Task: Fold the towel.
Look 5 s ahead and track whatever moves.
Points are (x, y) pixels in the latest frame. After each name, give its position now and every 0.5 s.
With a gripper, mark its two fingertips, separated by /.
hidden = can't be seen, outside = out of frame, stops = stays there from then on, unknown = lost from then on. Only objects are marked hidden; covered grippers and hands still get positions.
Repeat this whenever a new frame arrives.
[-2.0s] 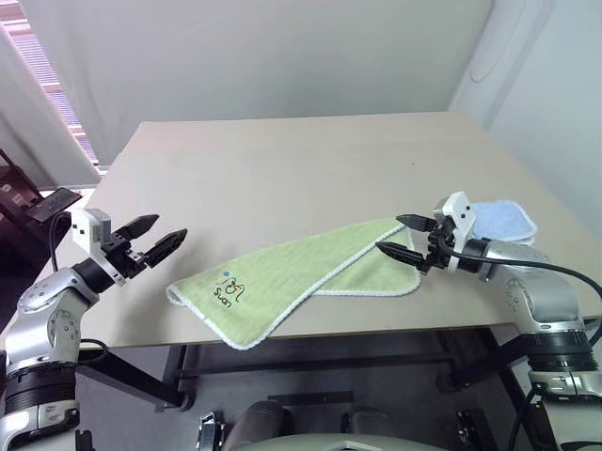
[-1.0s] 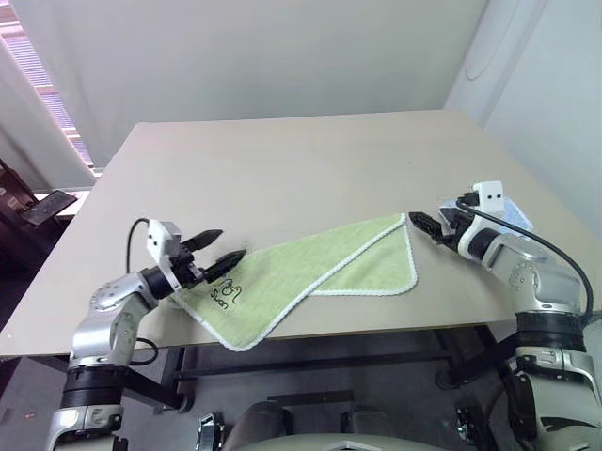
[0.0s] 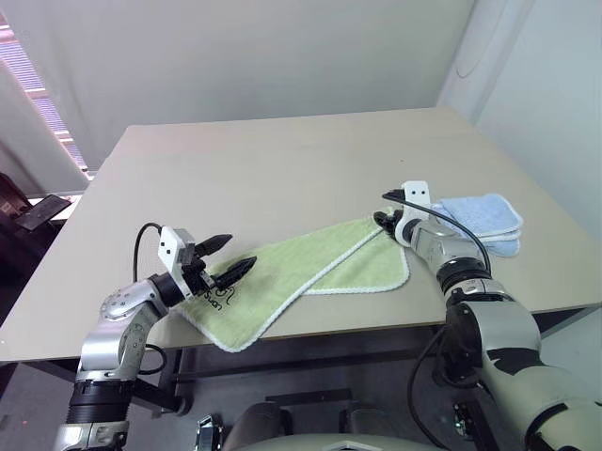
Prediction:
green towel with white trim: (293, 274) (307, 262) (312, 258) (310, 259) (309, 257) (303, 262) (296, 269) (294, 267) (294, 264) (310, 257) (310, 256)
left gripper: (233, 236)/(257, 256) (227, 251)/(249, 277) (247, 279)/(262, 316) (263, 300)/(272, 336) (260, 304)/(269, 313) (253, 300)/(260, 310) (254, 305)/(262, 328) (255, 319)/(260, 339) (249, 316)/(251, 319) (221, 270)/(225, 273) (220, 259)/(225, 263)
right gripper: (378, 212)/(373, 215) (394, 184)/(390, 188) (398, 175)/(394, 180) (398, 182)/(394, 187) (402, 193)/(398, 197) (407, 206)/(403, 210) (407, 209)/(403, 214) (408, 210)/(405, 215) (409, 210)/(405, 214) (419, 222)/(415, 225) (423, 218)/(414, 228)

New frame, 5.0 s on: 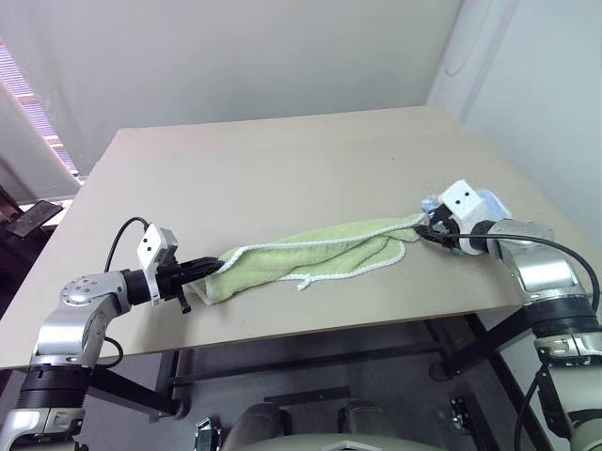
green towel with white trim: (310, 256) (310, 256) (306, 254) (305, 229) (306, 141) (305, 188) (299, 244) (295, 272) (291, 269) (287, 258) (283, 258)
left gripper: (220, 259)/(225, 263) (220, 258)/(225, 262) (218, 252)/(222, 255) (205, 211)/(208, 214) (188, 107)/(191, 111) (191, 183)/(195, 186) (174, 264)/(178, 267) (162, 293)/(166, 297) (167, 262)/(171, 264) (171, 241)/(175, 242) (179, 244)/(184, 246)
right gripper: (423, 218)/(414, 228) (423, 216)/(415, 225) (416, 213)/(412, 217) (427, 178)/(424, 181) (438, 95)/(434, 97) (433, 155)/(430, 158) (433, 250)/(430, 257) (438, 291)/(434, 300) (411, 256)/(408, 264) (396, 230)/(391, 234) (387, 232)/(374, 241)

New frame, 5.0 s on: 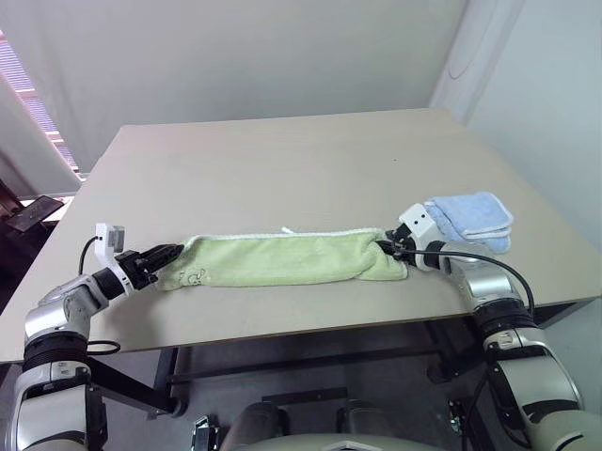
green towel with white trim: (283, 258) (283, 258) (283, 258) (283, 258) (283, 258) (289, 259) (298, 261) (305, 264) (307, 267) stops
left gripper: (179, 244)/(184, 246) (147, 214)/(169, 215) (193, 243)/(212, 258) (215, 254)/(233, 273) (226, 256)/(243, 276) (225, 257)/(243, 277) (223, 259)/(241, 278) (223, 257)/(241, 276) (222, 256)/(240, 275) (221, 256)/(240, 275) (222, 246)/(241, 265)
right gripper: (387, 232)/(374, 241) (410, 204)/(384, 217) (416, 236)/(403, 223) (406, 264)/(400, 241) (397, 285)/(390, 258) (399, 280)/(392, 256) (402, 274)/(398, 265) (392, 278)/(389, 274) (368, 275)/(364, 274) (342, 280)/(339, 282) (343, 266)/(336, 271)

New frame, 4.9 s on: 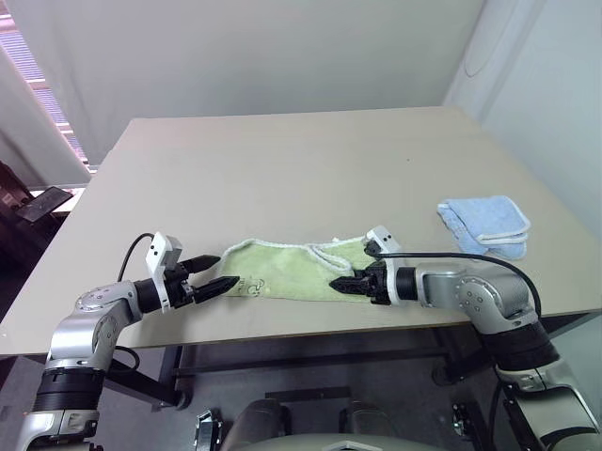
green towel with white trim: (304, 270) (303, 271) (303, 271) (301, 271) (300, 271) (299, 272) (299, 272) (301, 272) (303, 271) (298, 270) (317, 266)
left gripper: (221, 257)/(240, 277) (238, 224)/(255, 240) (319, 243)/(324, 247) (294, 242)/(302, 250) (269, 241)/(281, 253) (241, 264)/(244, 274) (226, 281)/(217, 294) (232, 269)/(220, 292) (241, 271)/(233, 283) (231, 269)/(227, 276) (268, 246)/(266, 250)
right gripper: (333, 282)/(328, 284) (364, 230)/(353, 241) (359, 235)/(354, 239) (355, 238)/(346, 247) (352, 241)/(338, 255) (344, 244)/(327, 256) (341, 244)/(324, 250) (346, 242)/(329, 246) (352, 241)/(333, 244) (360, 240)/(340, 246) (375, 241)/(353, 248)

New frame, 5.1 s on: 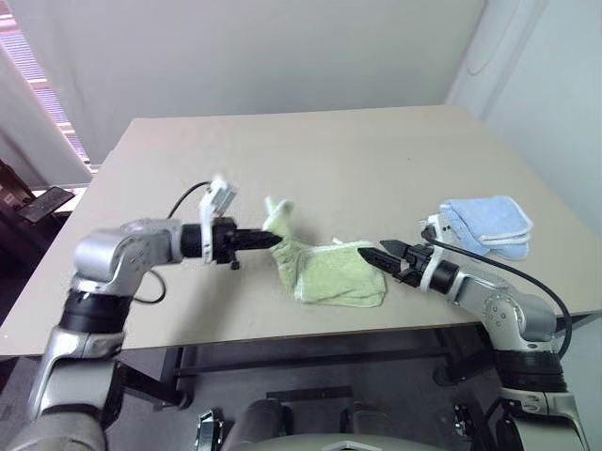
green towel with white trim: (325, 264) (343, 265) (344, 267) (344, 268) (345, 271) (345, 274) (346, 273) (347, 272) (349, 272) (355, 272) (366, 271)
left gripper: (282, 238)/(280, 241) (353, 272)/(350, 273) (361, 255)/(362, 264) (367, 227)/(373, 247) (347, 233)/(353, 246) (339, 272)/(341, 274) (320, 251)/(326, 270) (310, 250)/(317, 273) (323, 263)/(319, 280) (338, 270)/(328, 282) (356, 272)/(346, 278)
right gripper: (379, 241)/(357, 249) (432, 234)/(406, 233) (432, 233)/(408, 232) (429, 225)/(404, 223) (386, 239)/(370, 241) (353, 272)/(348, 275) (374, 252)/(361, 261) (390, 249)/(376, 257) (406, 258)/(390, 264) (422, 266)/(406, 273) (425, 267)/(407, 273)

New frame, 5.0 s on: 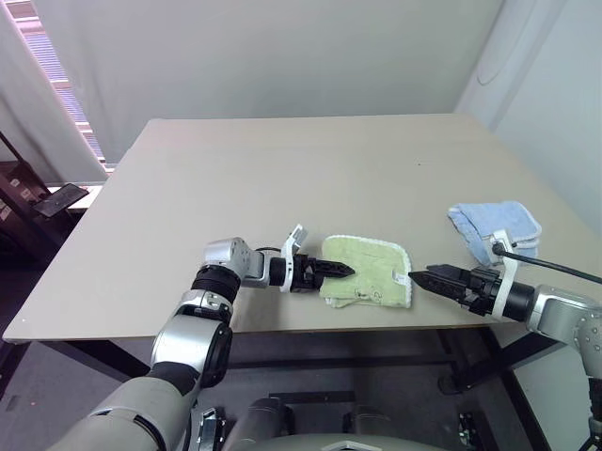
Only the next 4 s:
green towel with white trim: (366, 271) (364, 268) (289, 226) (185, 218) (169, 225) (170, 230) (173, 235) (175, 241) (170, 244)
left gripper: (356, 272)/(346, 278) (345, 271)/(341, 273) (270, 223)/(266, 225) (168, 224)/(166, 228) (160, 235)/(158, 241) (163, 233)/(161, 240) (168, 230)/(165, 239) (172, 227)/(169, 239) (222, 213)/(238, 236)
right gripper: (425, 267)/(407, 273) (423, 268)/(404, 272) (416, 267)/(398, 270) (399, 258)/(382, 261) (385, 254)/(369, 259) (388, 247)/(371, 255) (393, 239)/(375, 249) (398, 230)/(378, 242) (400, 218)/(378, 239)

